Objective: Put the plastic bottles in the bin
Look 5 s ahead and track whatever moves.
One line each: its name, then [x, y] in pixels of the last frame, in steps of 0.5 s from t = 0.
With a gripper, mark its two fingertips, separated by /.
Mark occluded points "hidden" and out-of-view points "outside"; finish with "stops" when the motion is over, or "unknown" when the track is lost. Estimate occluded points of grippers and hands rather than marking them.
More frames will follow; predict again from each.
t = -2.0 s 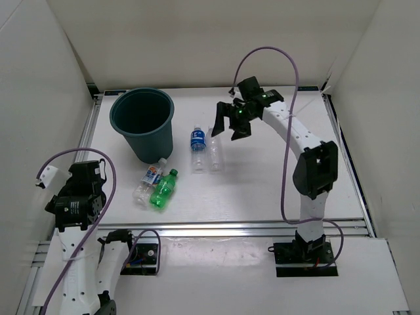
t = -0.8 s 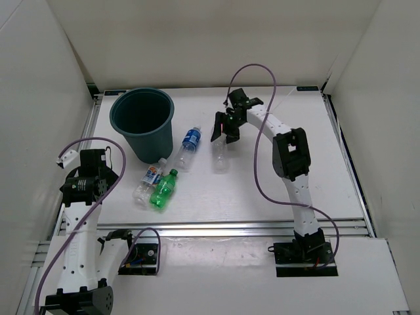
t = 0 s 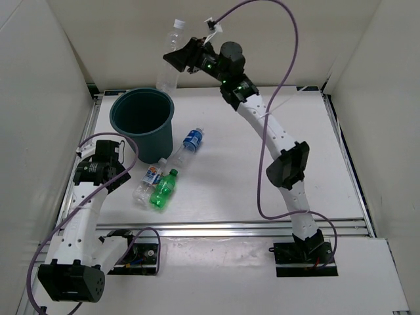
clear unlabeled bottle: [171, 57] [149, 108] [139, 117] [148, 117] [141, 124] stops
blue-label bottle: [188, 148] [188, 148] [185, 147] [186, 148] [186, 148] [186, 146] [204, 132] [162, 77] [141, 108] [142, 114] [142, 114]
robot's left gripper: [98, 196]/[119, 181] [98, 196]/[120, 182] [94, 199]/[114, 182] [90, 201]/[109, 183] [90, 202]/[110, 184] [91, 201]/[111, 185] [90, 202]/[109, 184] [92, 199]/[111, 181] [95, 190]/[116, 174] [112, 171]/[134, 165] [128, 174]/[150, 176]
robot's right gripper: [164, 56]/[173, 55] [139, 84]/[154, 80] [223, 40]/[237, 51] [206, 114]/[219, 126] [190, 132]/[202, 143] [185, 141]/[193, 147] [203, 129]/[213, 133] [159, 69]/[169, 65] [149, 105]/[164, 96] [185, 71]/[202, 62] [198, 90]/[214, 84]

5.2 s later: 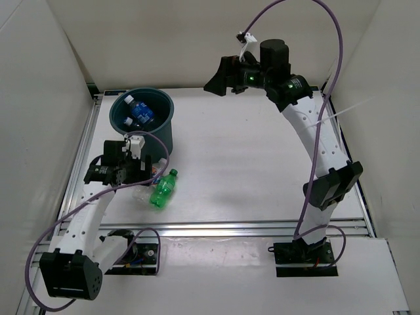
clear bottle with white, orange and blue label: [149, 181] [149, 181] [149, 181] [150, 181] [158, 177] [173, 160] [178, 108] [146, 96] [140, 112] [155, 112] [155, 112]
green bottle: [163, 190] [165, 190] [175, 192] [186, 194] stops
robot's left gripper: [131, 176]/[152, 179] [139, 178]/[158, 183] [139, 181]/[158, 187] [141, 182]/[155, 188] [145, 181]/[159, 187] [156, 171]/[169, 181] [160, 111]/[177, 122] [124, 89]/[143, 89] [109, 101]/[135, 97] [158, 142]/[178, 152] [176, 181]/[195, 188]
robot's right gripper: [204, 88]/[220, 84] [226, 83]/[240, 84] [232, 79]/[246, 81] [234, 81]/[247, 84] [234, 85]/[246, 89] [235, 87]/[249, 90] [238, 89]/[252, 92] [240, 98]/[254, 101] [241, 102]/[255, 104] [240, 103]/[254, 106] [239, 107]/[253, 110]

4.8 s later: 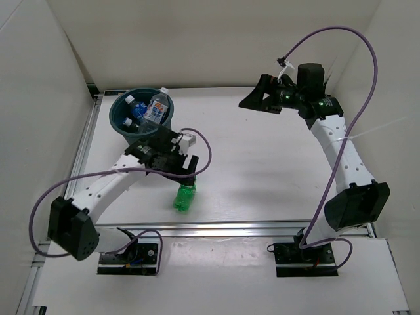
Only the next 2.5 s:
green bottle: [185, 194] [185, 194] [188, 187] [160, 98] [124, 104] [127, 119]
robot's left gripper: [175, 175]/[193, 183] [177, 191]/[196, 197] [180, 190]/[194, 193] [160, 108]/[178, 109] [112, 100]/[129, 93] [105, 111]/[127, 100]
robot's right gripper: [240, 104]/[254, 107] [240, 111]/[254, 113] [241, 112]/[255, 115] [239, 113]/[253, 117] [239, 114]/[253, 118] [244, 116]/[261, 120]

